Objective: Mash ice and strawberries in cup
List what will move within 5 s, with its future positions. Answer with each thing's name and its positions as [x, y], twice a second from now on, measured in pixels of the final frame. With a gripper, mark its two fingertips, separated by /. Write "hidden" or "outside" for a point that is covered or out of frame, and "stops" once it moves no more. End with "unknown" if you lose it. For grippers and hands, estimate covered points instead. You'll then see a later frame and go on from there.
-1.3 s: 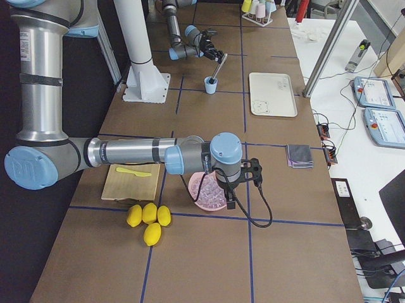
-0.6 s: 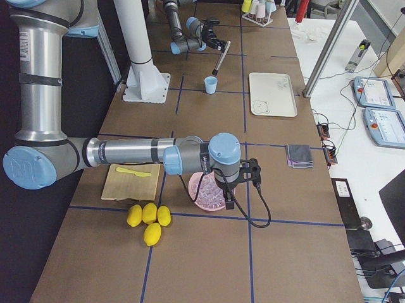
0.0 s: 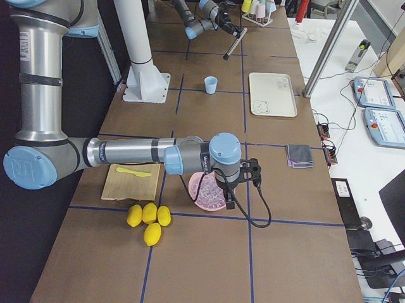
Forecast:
metal muddler with black tip: [235, 44] [236, 37] [237, 30] [233, 26] [228, 24] [222, 22] [222, 22] [221, 23] [221, 25] stops
robot's left gripper: [242, 37]/[240, 38] [252, 31]/[251, 32] [246, 28]/[246, 29] [236, 24]/[237, 25] [230, 23]/[230, 24] [227, 23]/[227, 25] [227, 23]/[227, 25] [227, 23]/[227, 25] [226, 26]/[226, 28] stops
robot's right gripper: [227, 181]/[230, 204] [228, 180]/[231, 203] [228, 180]/[232, 202] [228, 178]/[232, 200] [228, 178]/[232, 200] [228, 178]/[231, 200] [228, 178]/[232, 200] [229, 177]/[232, 200] [229, 177]/[233, 200] [229, 176]/[233, 198] [229, 174]/[233, 196]

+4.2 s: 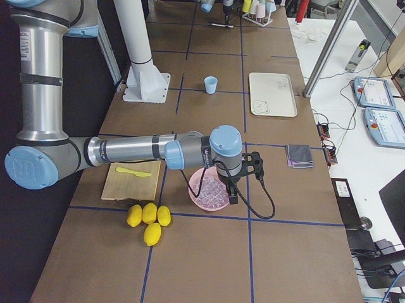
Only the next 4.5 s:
robot's left gripper: [226, 26]/[226, 28] [226, 26]/[225, 28] [225, 22]/[224, 28] [228, 16]/[226, 22] [228, 2]/[226, 8] outside/[223, 1] outside outside outside outside
robot's right gripper: [229, 177]/[233, 199] [229, 175]/[233, 197] [229, 174]/[233, 196] [229, 175]/[233, 197] [228, 176]/[232, 199] [226, 182]/[228, 204] [222, 184]/[224, 207] [218, 189]/[219, 212] [222, 191]/[223, 214] [223, 192]/[223, 215]

